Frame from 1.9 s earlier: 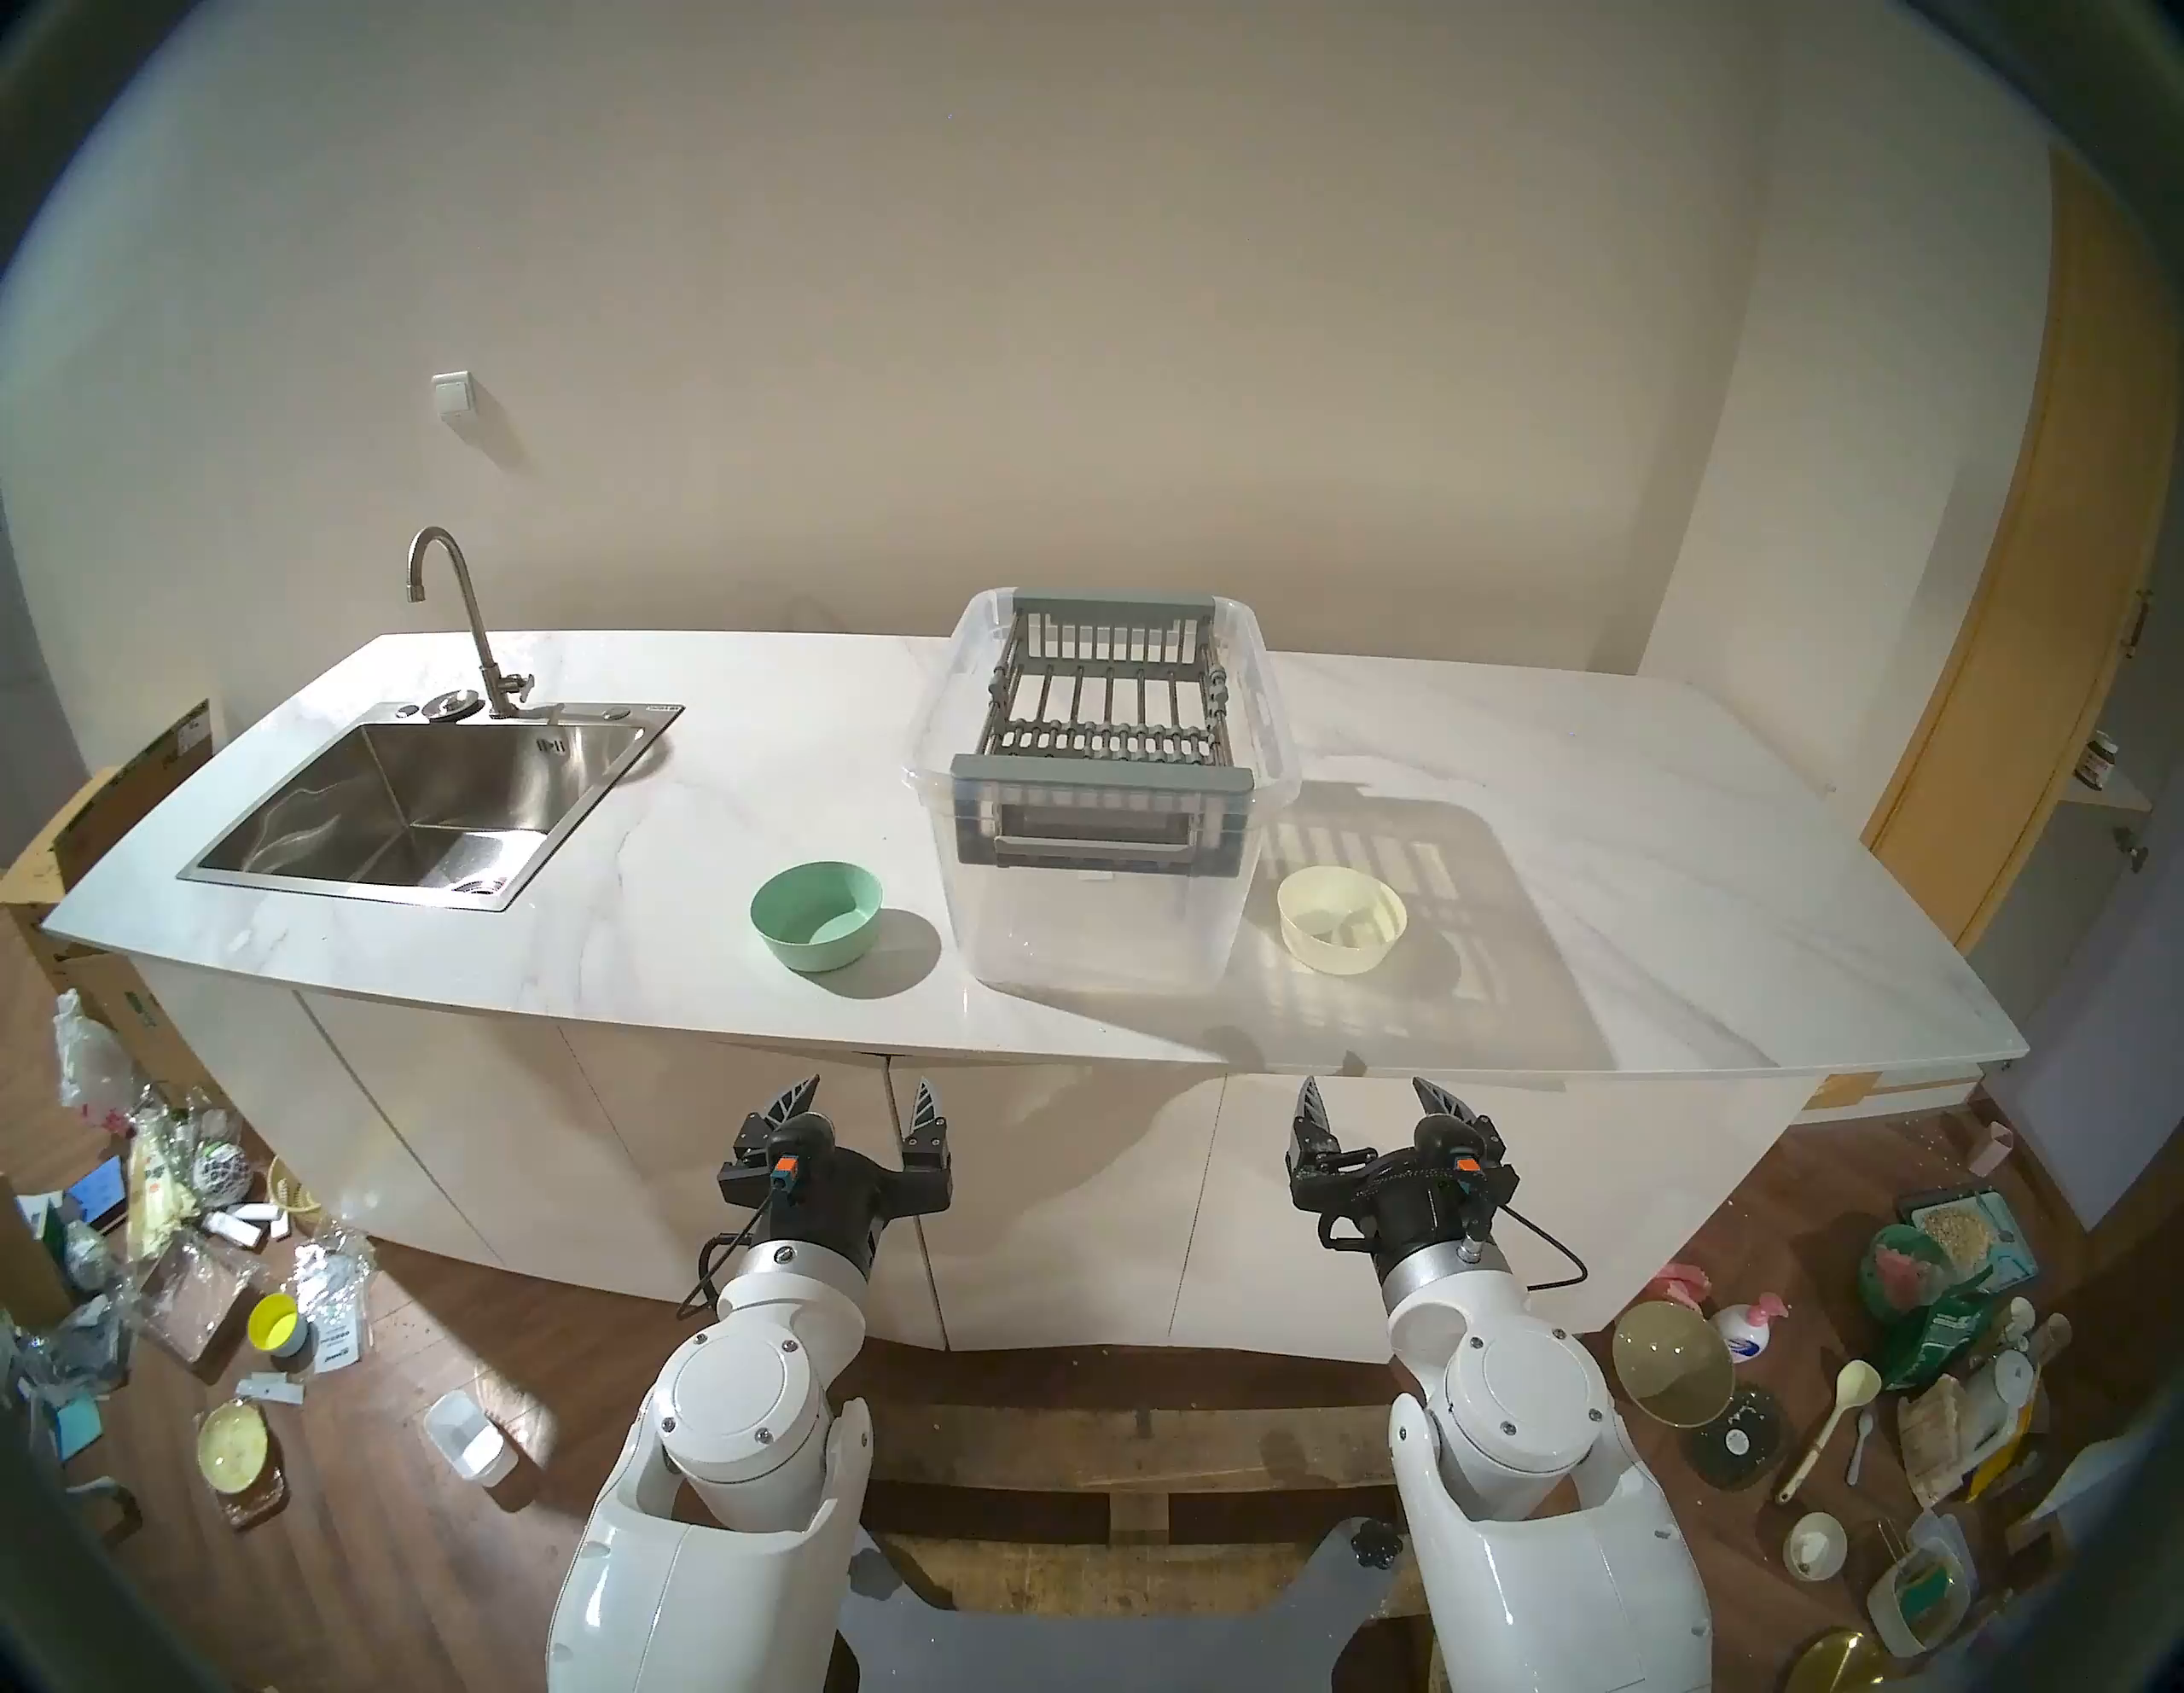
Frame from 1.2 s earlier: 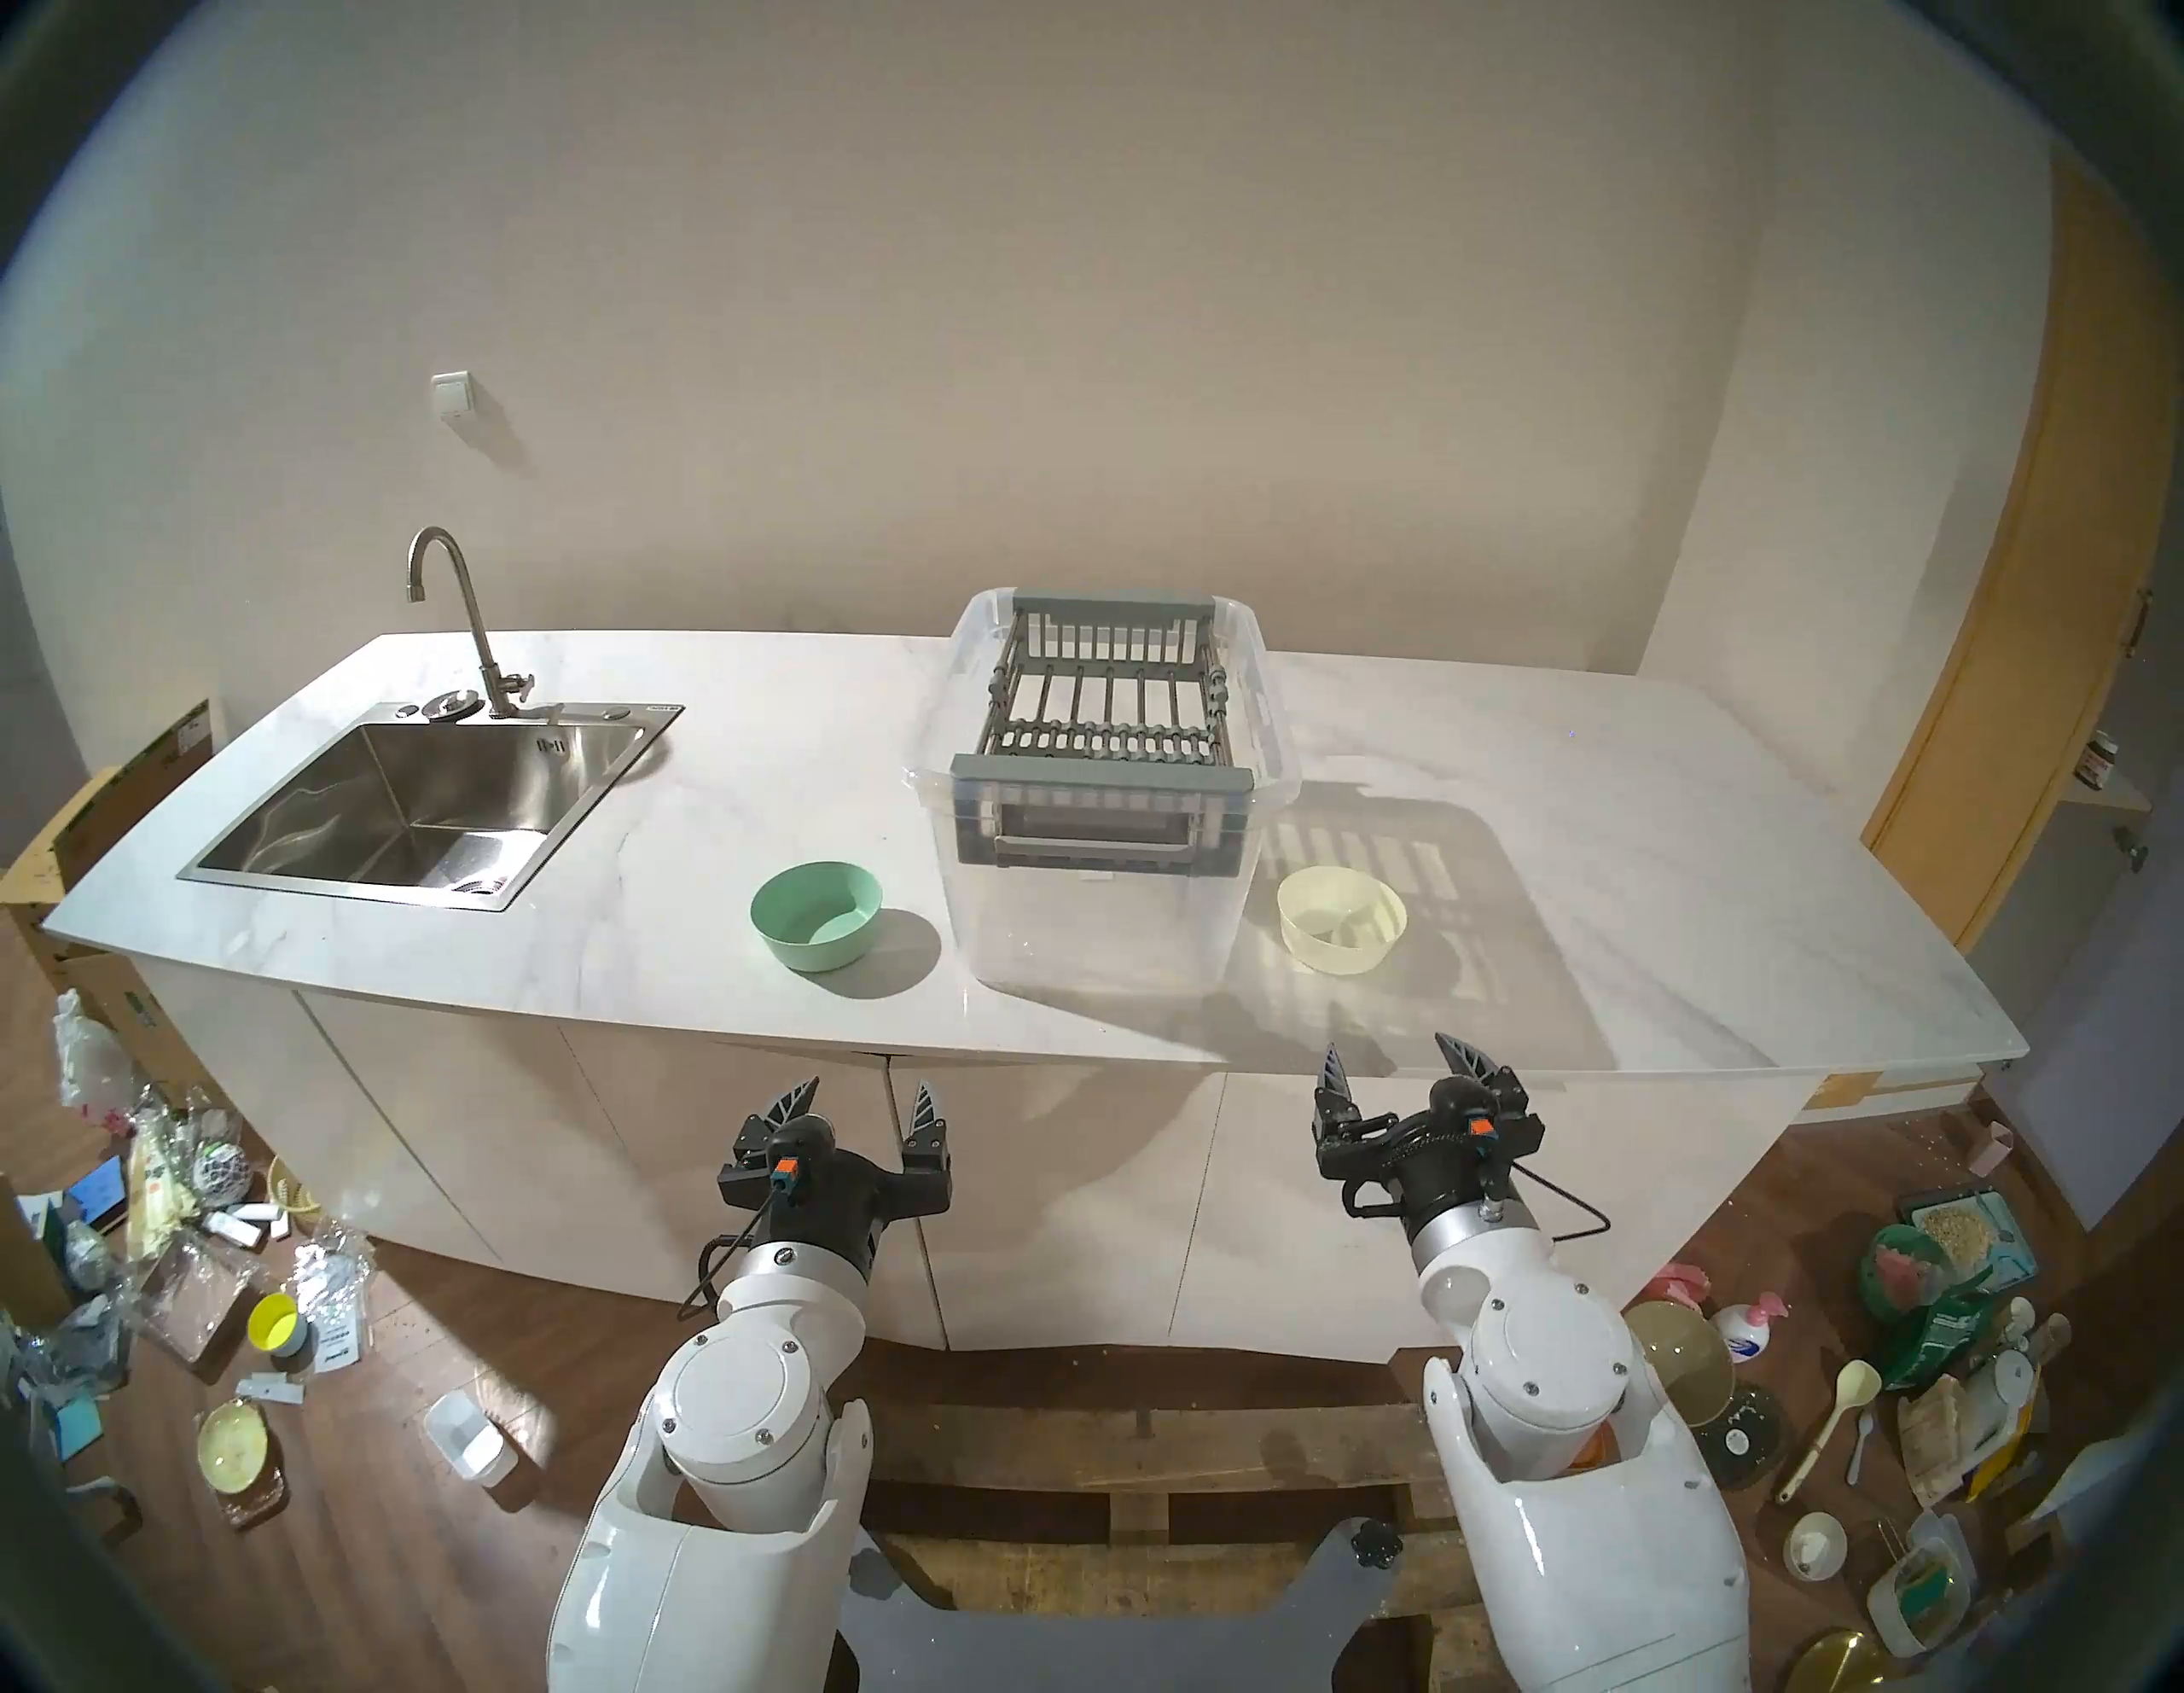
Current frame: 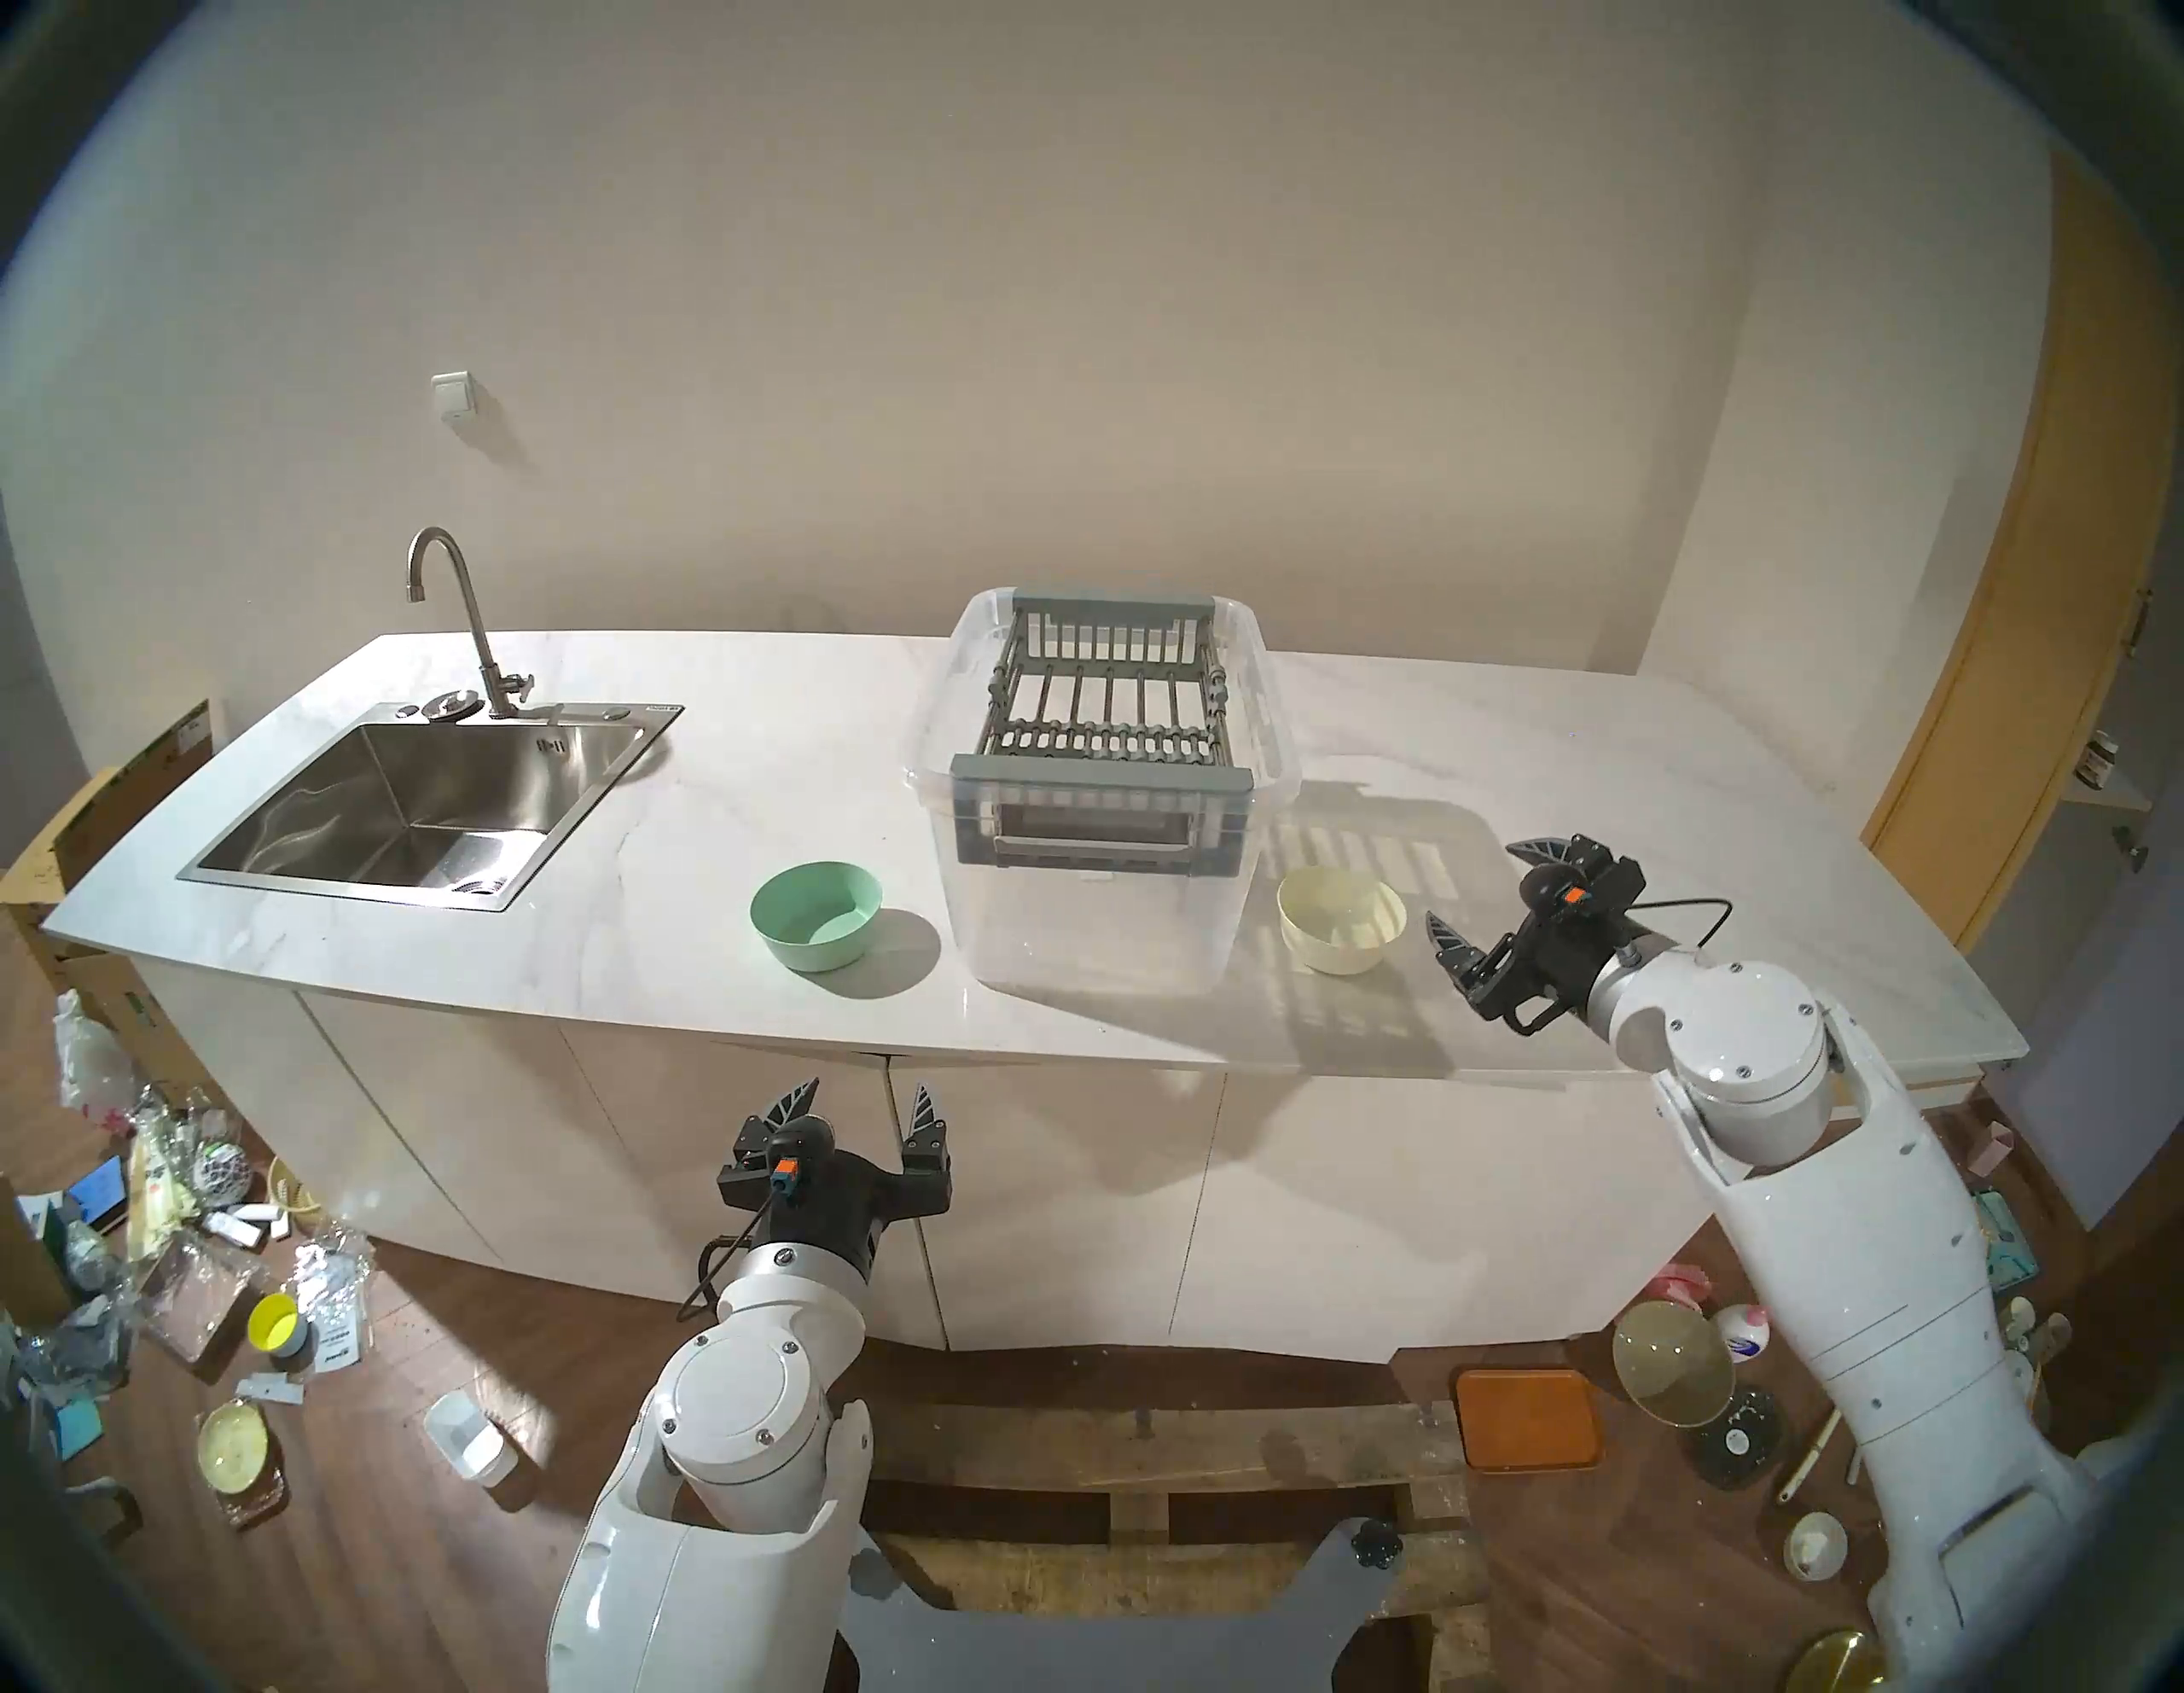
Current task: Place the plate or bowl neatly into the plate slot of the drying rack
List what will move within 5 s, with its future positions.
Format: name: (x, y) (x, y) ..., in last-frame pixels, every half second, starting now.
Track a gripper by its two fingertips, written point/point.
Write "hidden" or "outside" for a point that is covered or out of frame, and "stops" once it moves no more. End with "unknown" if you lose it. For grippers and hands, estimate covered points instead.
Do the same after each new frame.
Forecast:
robot's right gripper: (1506, 854)/(1430, 918) (1460, 773)/(1396, 851) (1464, 795)/(1419, 882) (1427, 801)/(1403, 897) (1399, 801)/(1391, 901) (1411, 831)/(1407, 930) (1375, 867)/(1373, 961) (1358, 887)/(1355, 978) (1347, 894)/(1343, 982) stops

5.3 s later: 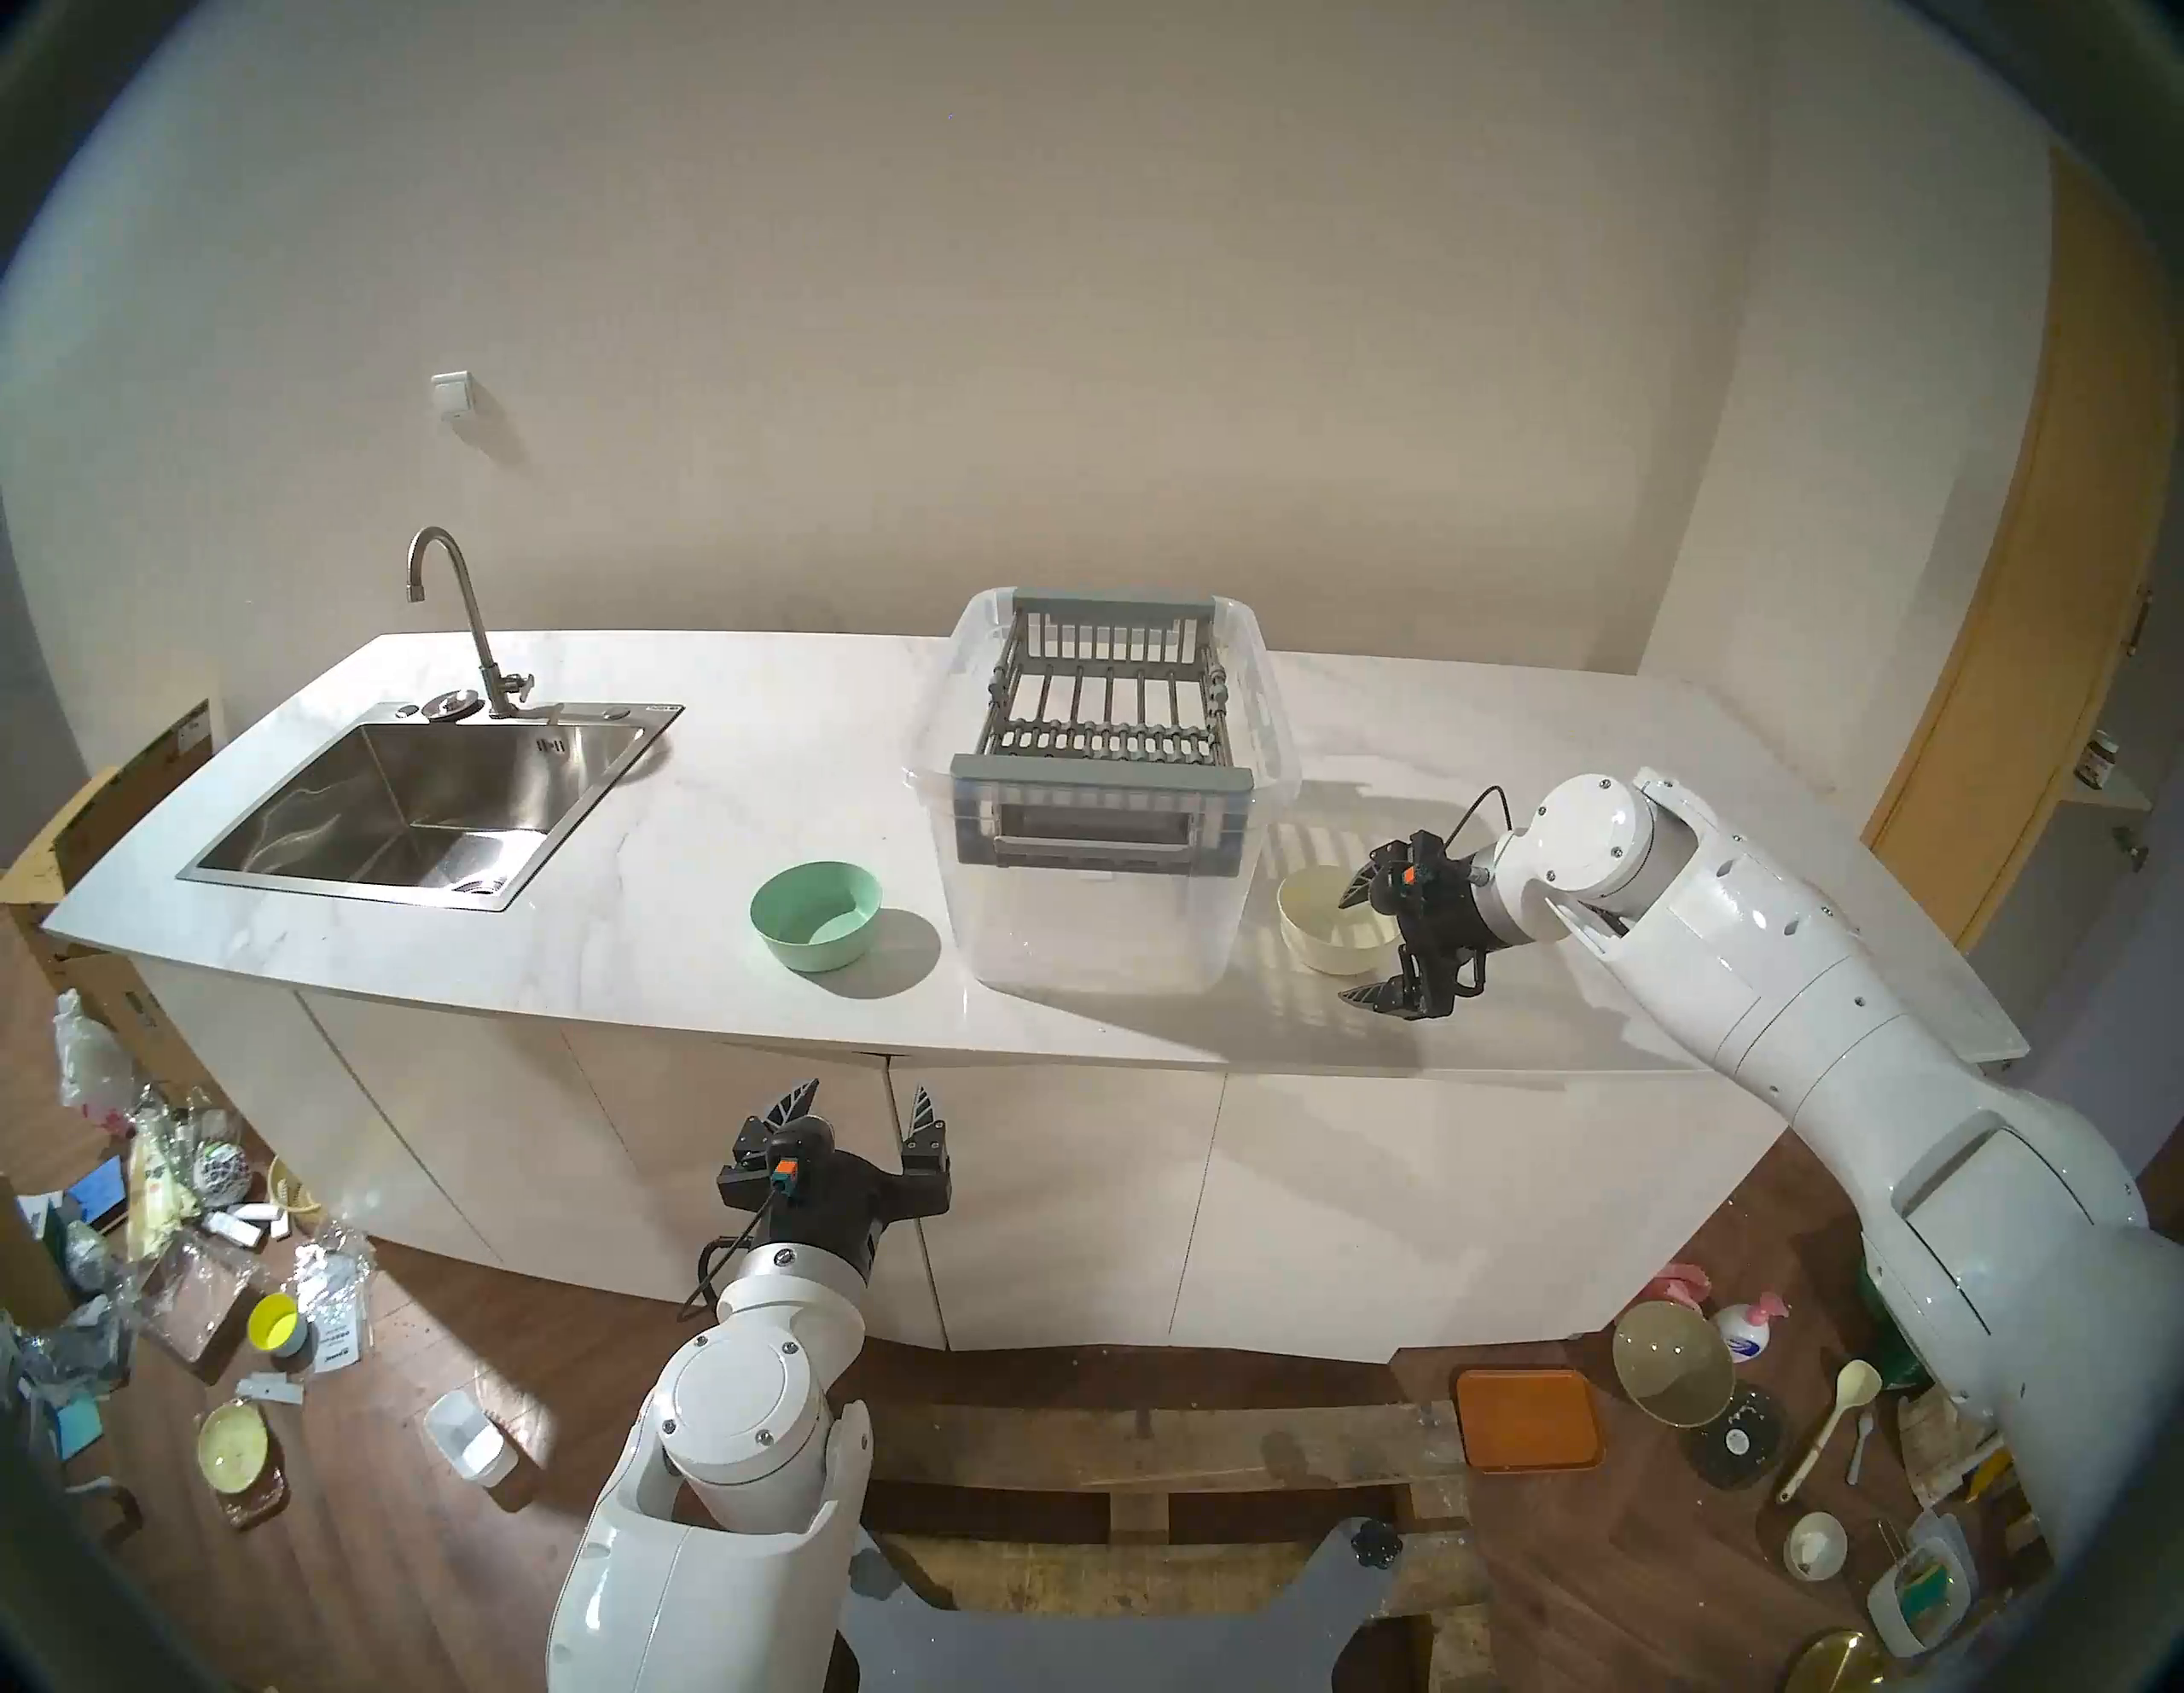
pale yellow bowl: (1341, 918) (1338, 918) (1336, 920) (1334, 922) (1331, 920) (1337, 902) (1368, 835) (1396, 746) (1388, 676) (1351, 628) (1256, 639)
robot's right gripper: (1339, 916)/(1339, 1002) (1338, 963)/(1338, 966) (1335, 929)/(1337, 998) (1330, 918)/(1330, 1002) (1329, 955)/(1329, 979) (1324, 967)/(1324, 970) (1351, 895)/(1351, 899) (1367, 773)/(1366, 776) (1374, 749)/(1372, 753) (1331, 692)/(1330, 696) (1233, 718)/(1232, 722)

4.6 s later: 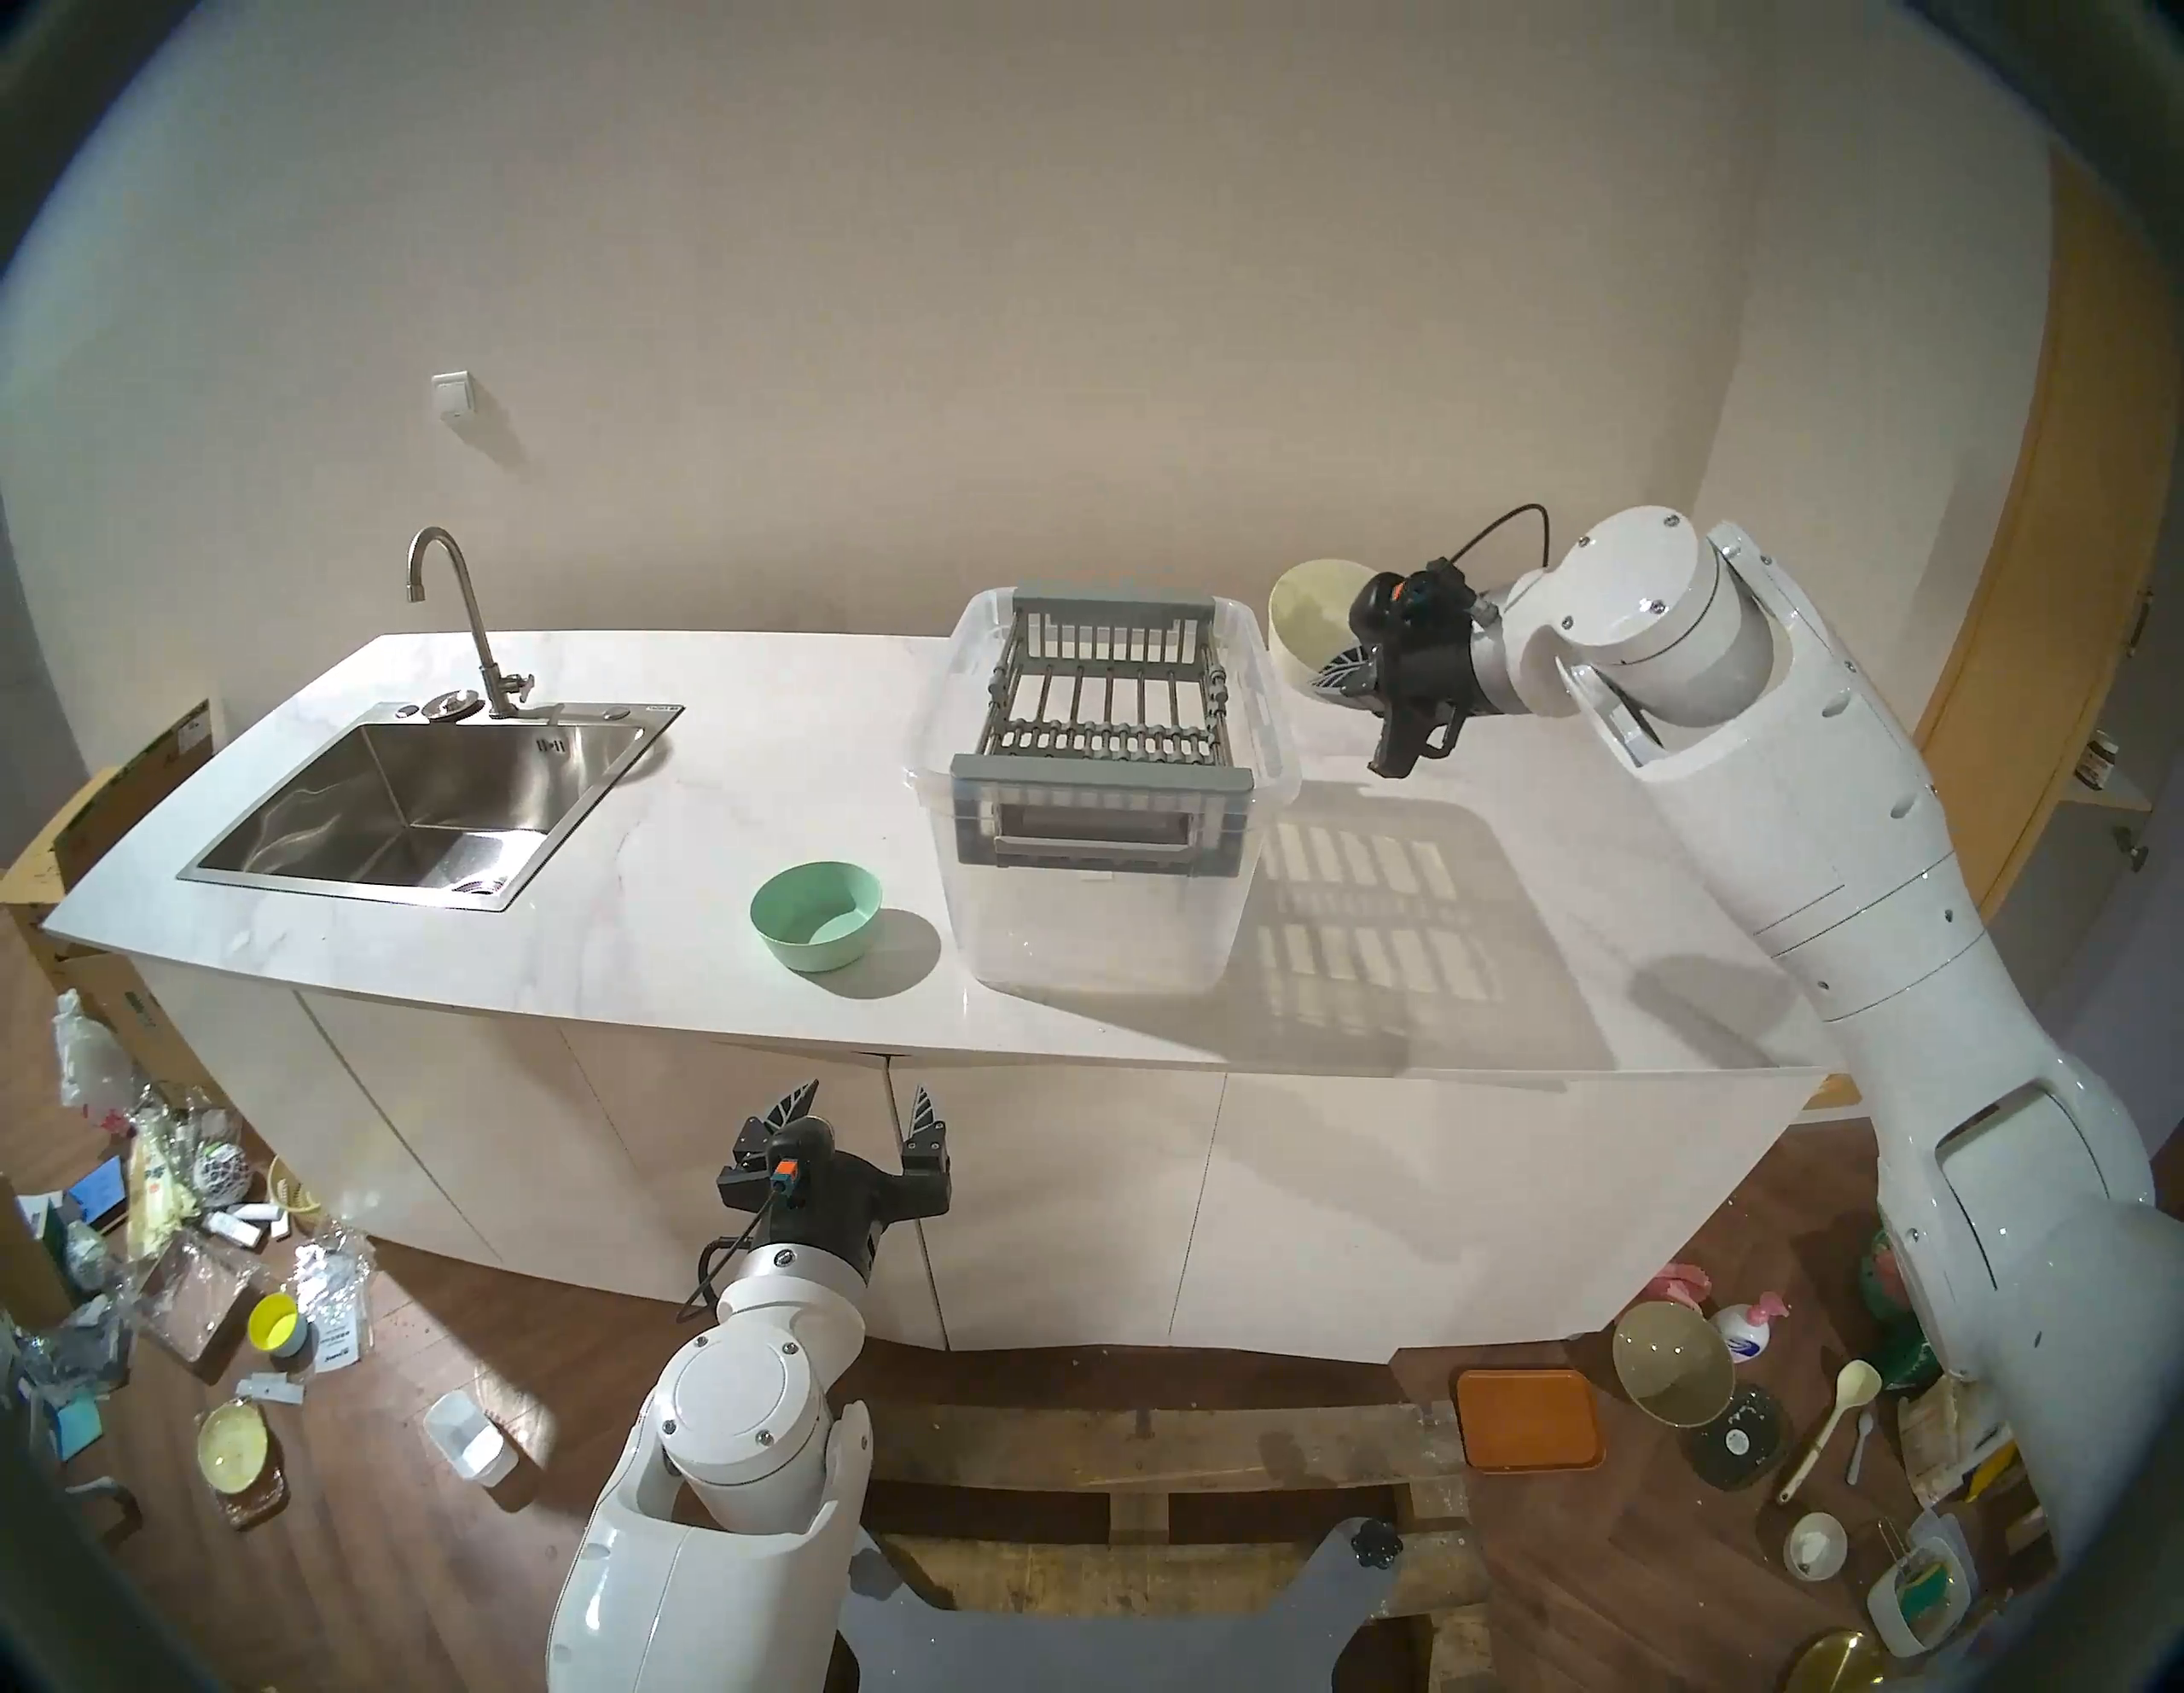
pale yellow bowl: (1331, 621) (1237, 644) (1169, 659) (1132, 676) (1112, 686) (1096, 702) (1089, 740) (1101, 749) stops
robot's right gripper: (1313, 688)/(1312, 692) (1219, 716)/(1218, 720) (1161, 718)/(1161, 722) (1126, 736)/(1125, 739) (1103, 751)/(1103, 755) (1090, 756)/(1090, 759) (1099, 668)/(1089, 757) (1180, 558)/(1142, 648) (1416, 636)/(1337, 681) (1589, 707)/(1493, 704) (1609, 795)/(1512, 785)

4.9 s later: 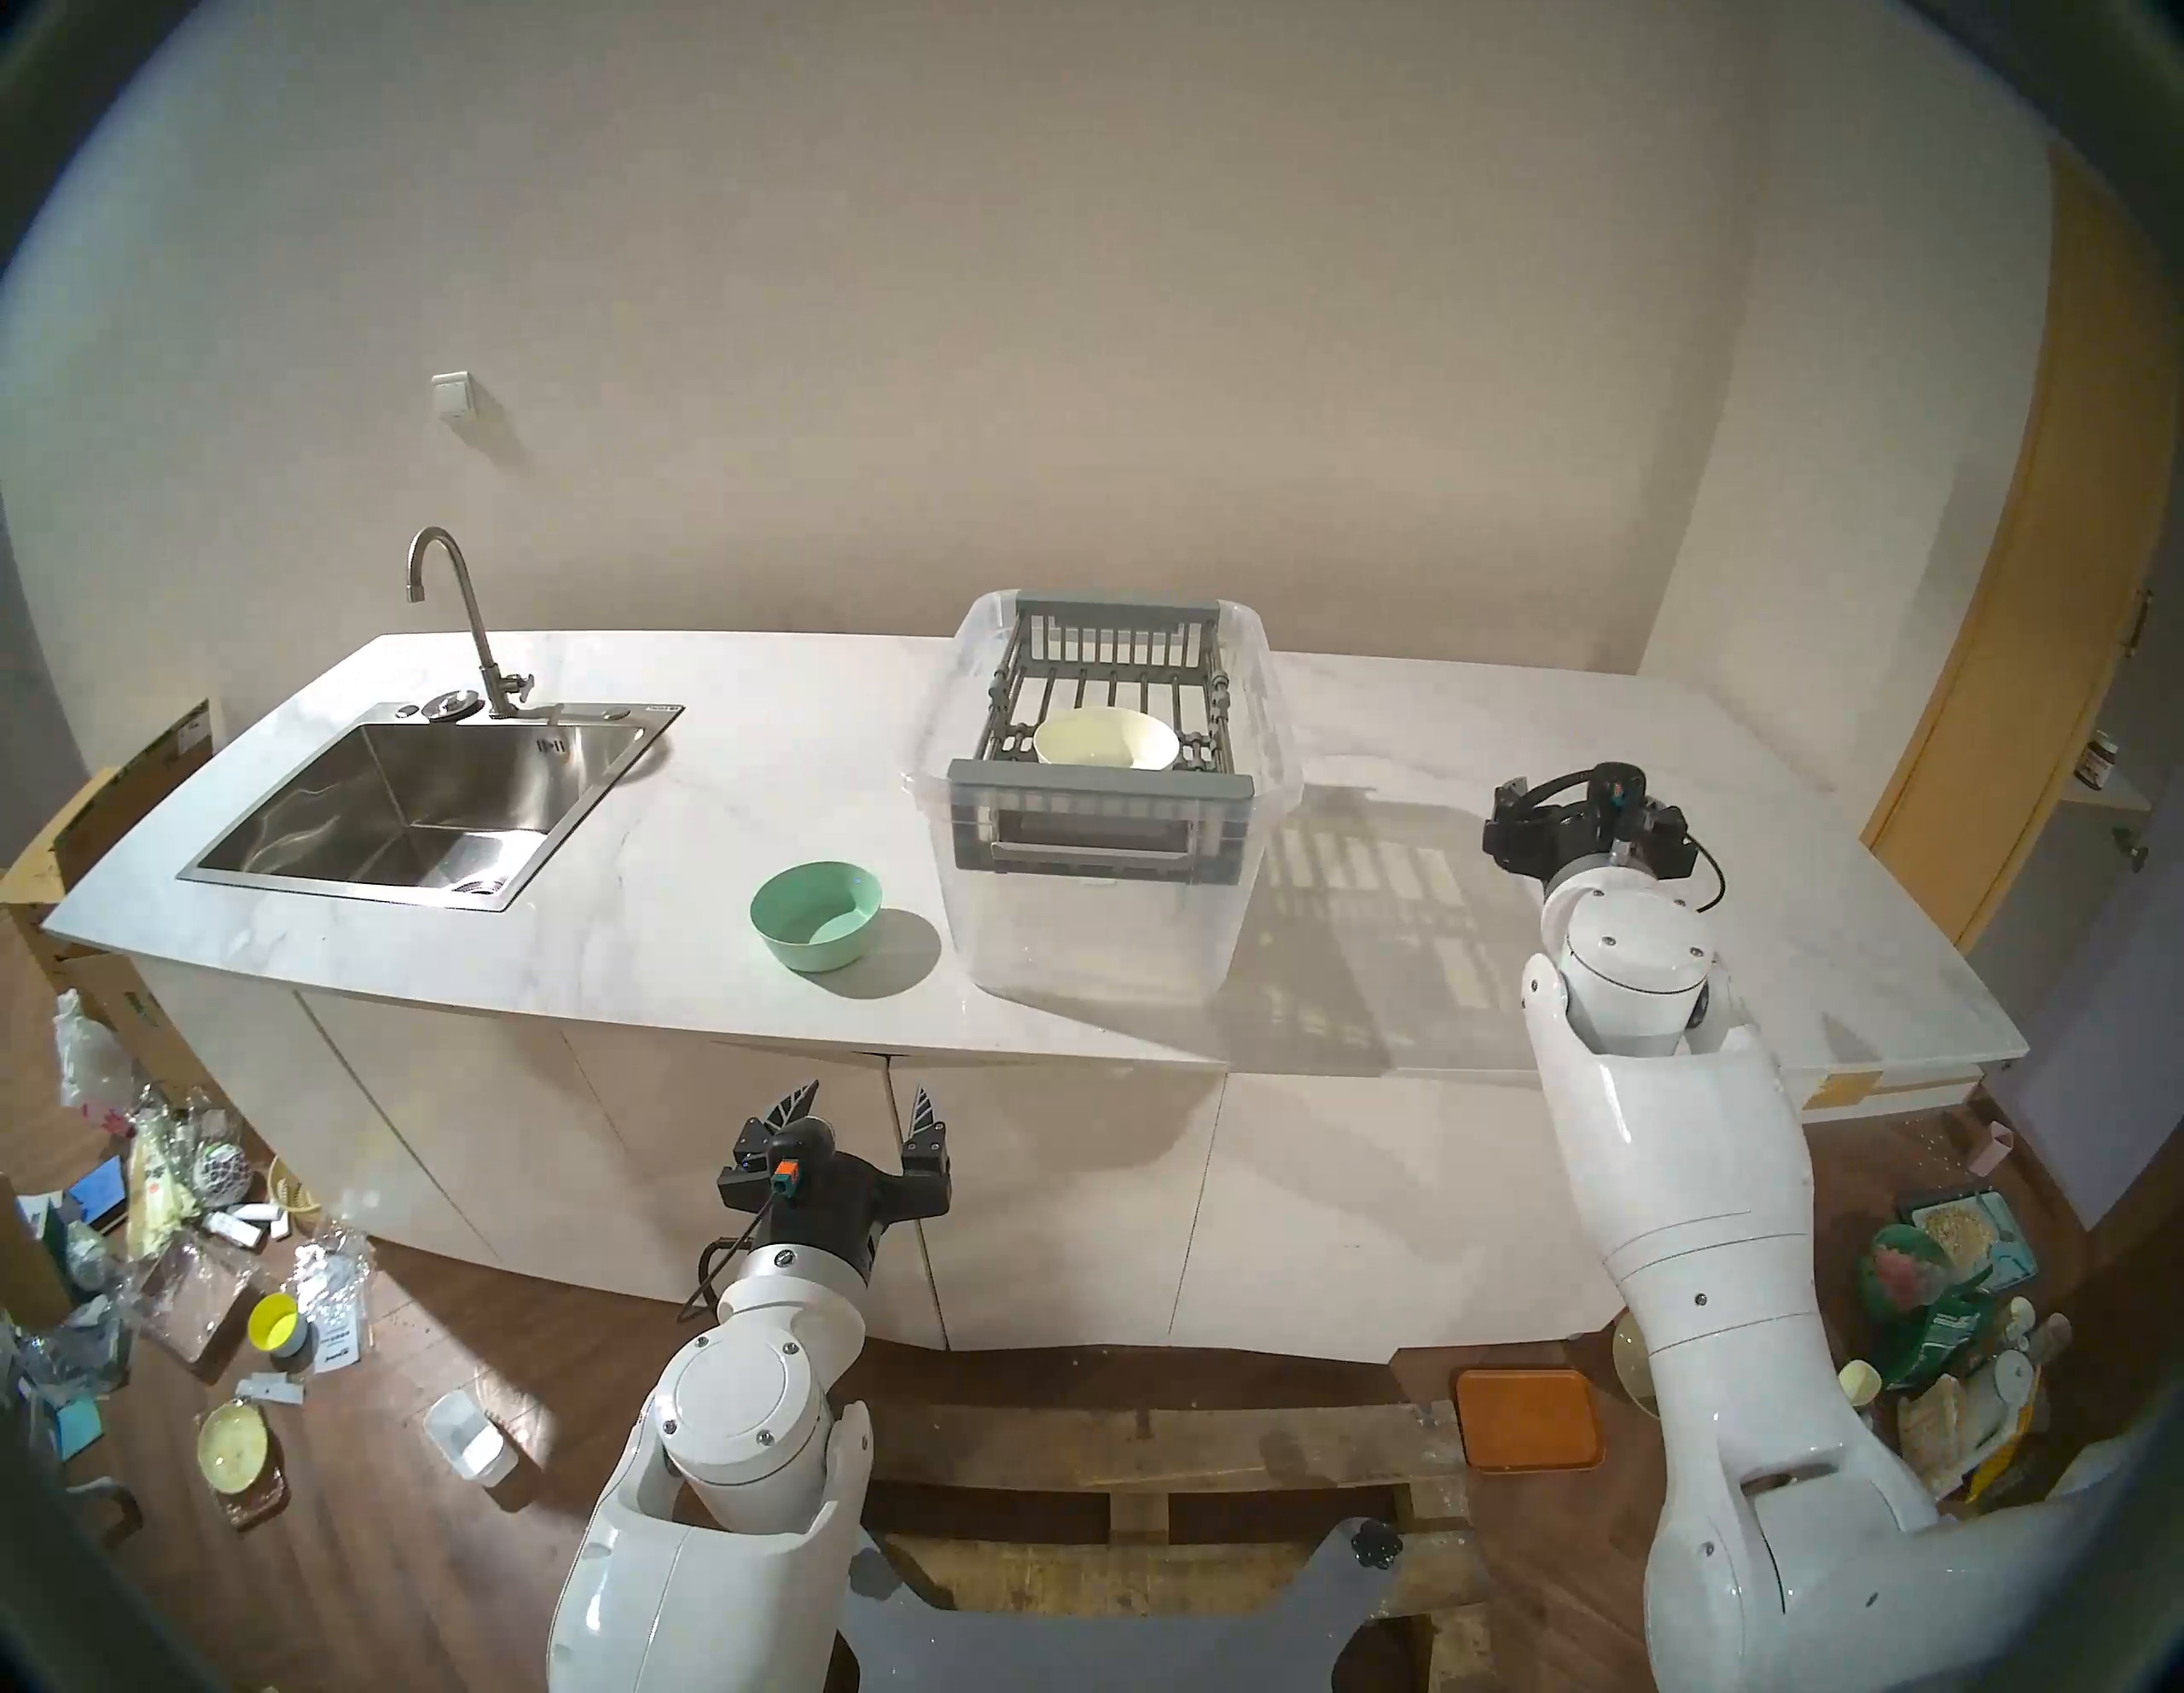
robot's left gripper: (819, 1084)/(921, 1087) (816, 1074)/(918, 1072) (795, 997)/(874, 951) (812, 959)/(860, 883) (821, 985)/(857, 899) (790, 957)/(821, 869) (793, 988)/(817, 901) (797, 987)/(818, 902) (789, 992)/(809, 907) (808, 982)/(827, 900) (827, 946)/(828, 943)

